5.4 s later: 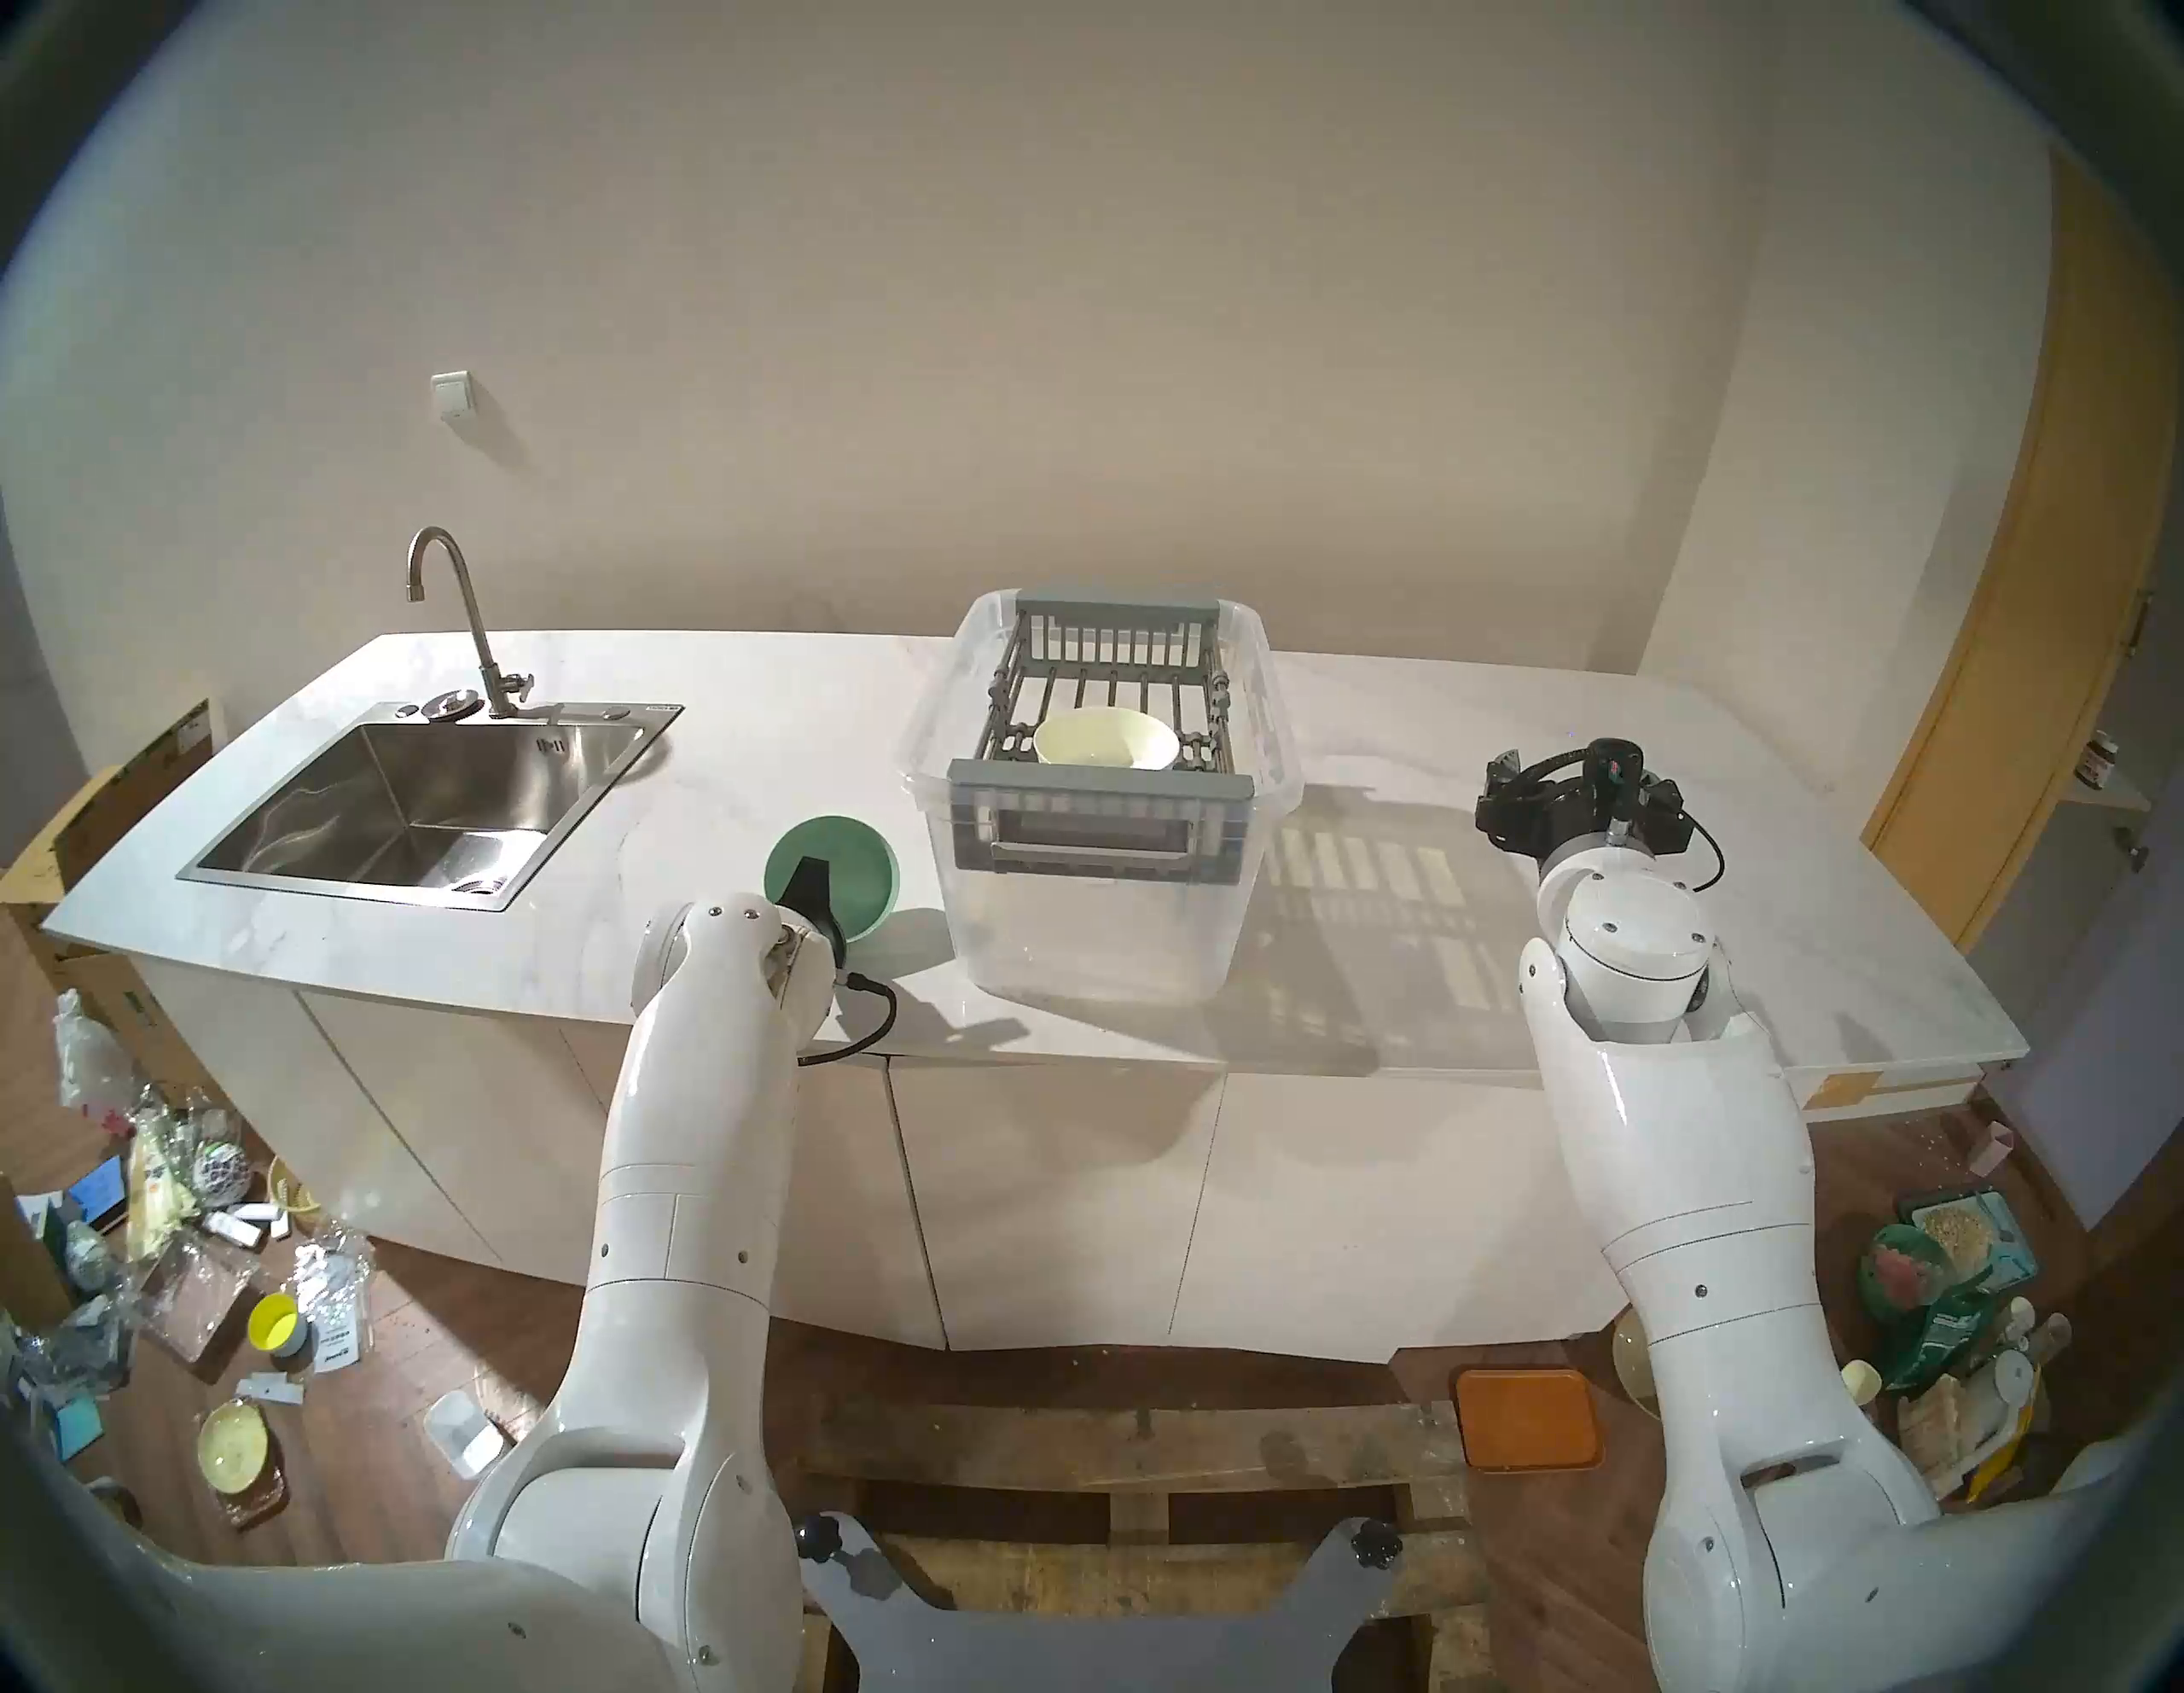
green bowl: (829, 881) (758, 771) (757, 740) (802, 683) (852, 608) (958, 523) (1032, 555) (1070, 572) (1093, 587) (1103, 579) (1109, 609)
robot's left gripper: (807, 949)/(808, 945) (724, 839)/(725, 835) (728, 818)/(728, 814) (777, 760)/(778, 756) (835, 699)/(835, 694) (954, 600)/(954, 596) (1012, 623)/(1012, 618) (1053, 636)/(1054, 632) (1070, 632)/(1071, 629) (1078, 627)/(1078, 624) (1081, 660)/(1082, 657)

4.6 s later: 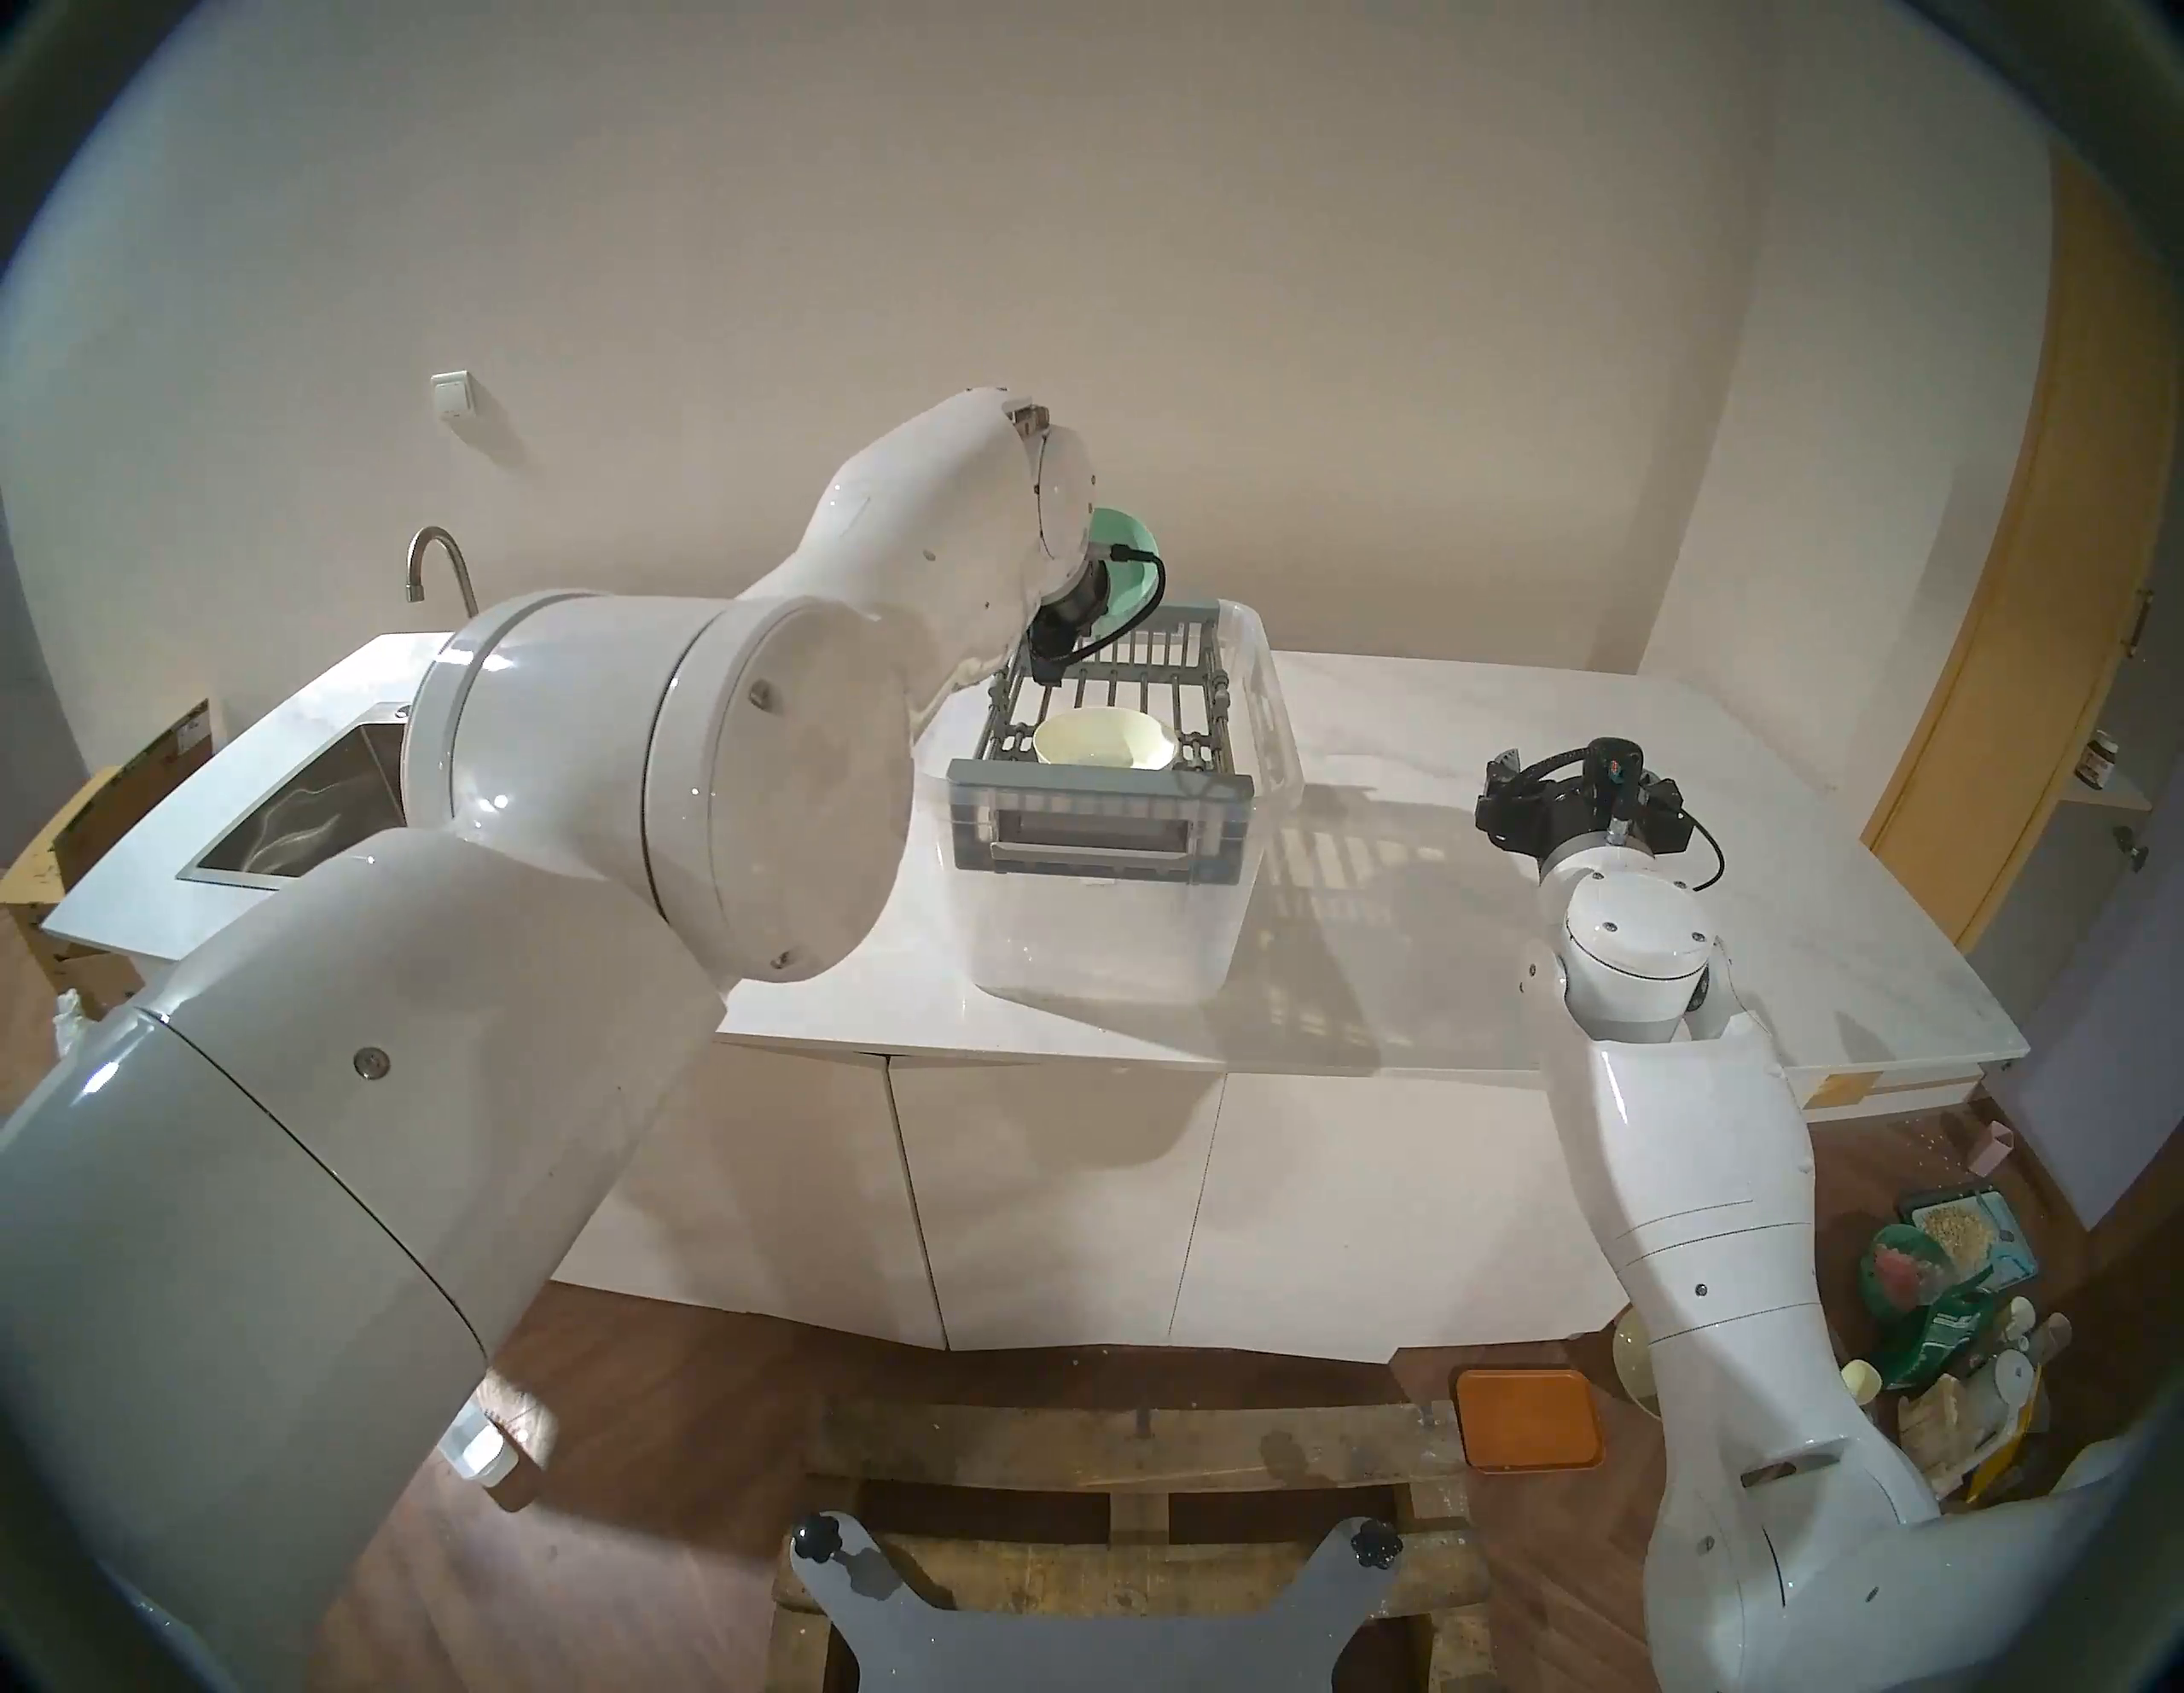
green bowl: (1106, 577) (1109, 617) (1111, 661) (1109, 675) stops
robot's left gripper: (1077, 630)/(1078, 627) (1082, 664)/(1083, 661) (1077, 702)/(1088, 617) (1023, 636)/(1063, 557) (916, 511)/(995, 465) (841, 543)/(930, 547) (803, 487)/(894, 499) (809, 403)/(908, 400) (804, 293)/(912, 271) (712, 270)/(821, 233) (527, 295)/(633, 247)

